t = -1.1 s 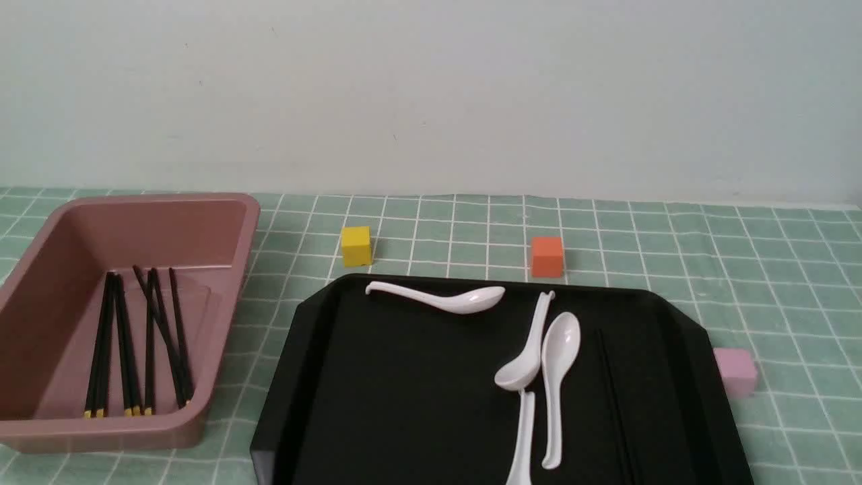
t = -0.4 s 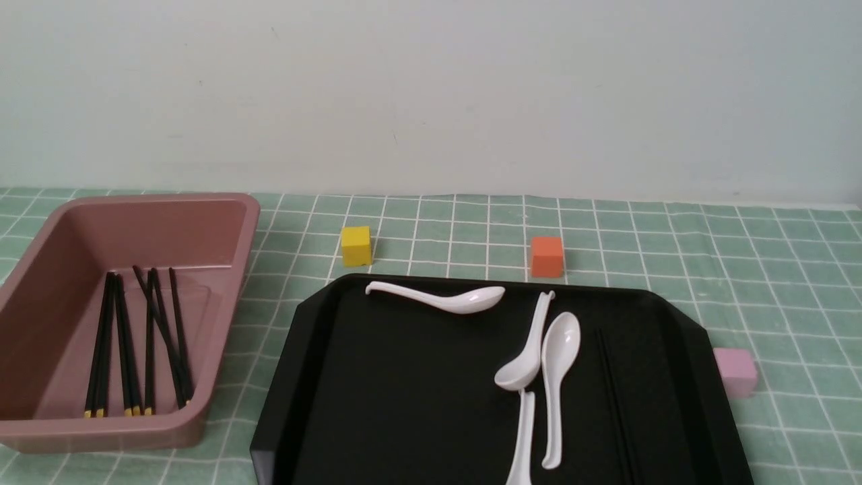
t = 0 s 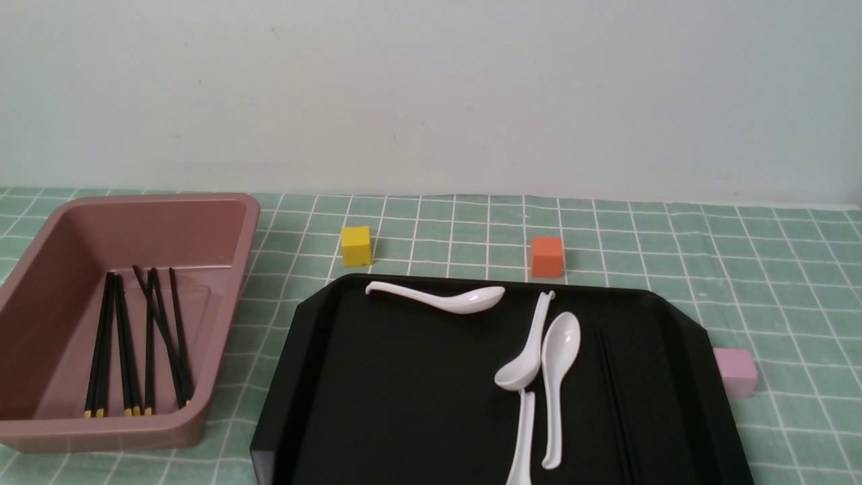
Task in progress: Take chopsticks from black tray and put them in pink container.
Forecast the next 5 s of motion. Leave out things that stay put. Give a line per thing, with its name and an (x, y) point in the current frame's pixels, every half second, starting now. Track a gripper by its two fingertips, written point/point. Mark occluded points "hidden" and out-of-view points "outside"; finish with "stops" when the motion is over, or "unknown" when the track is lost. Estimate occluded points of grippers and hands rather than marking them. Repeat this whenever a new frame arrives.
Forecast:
pair of black chopsticks: (617, 415) (617, 415) (617, 415) (617, 415) (617, 415) (617, 415) (508, 364) (346, 288) (183, 212) (160, 307) (174, 338)
robot's right gripper: outside outside outside outside outside outside outside (592, 361)/(611, 362) (191, 275)/(209, 272) (155, 325)/(192, 315) (347, 88)/(347, 88)

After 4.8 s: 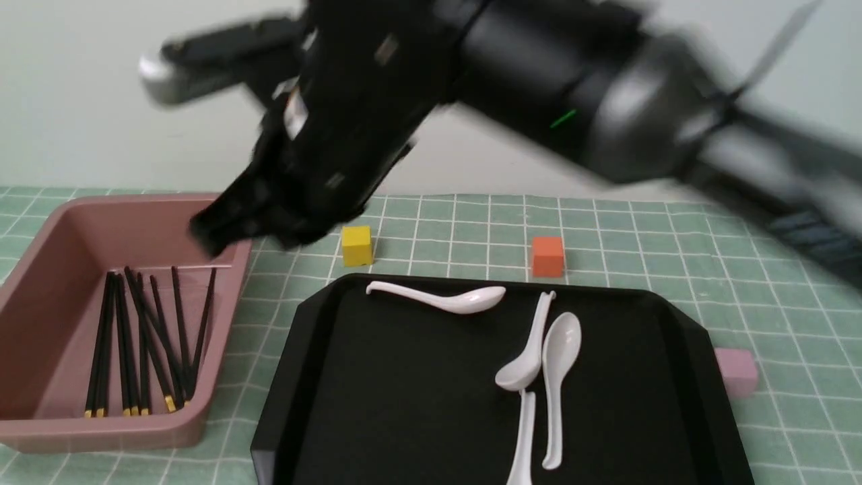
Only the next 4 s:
robot's right gripper: (273, 232)/(282, 228) (798, 48)/(798, 48) outside outside outside outside outside stops

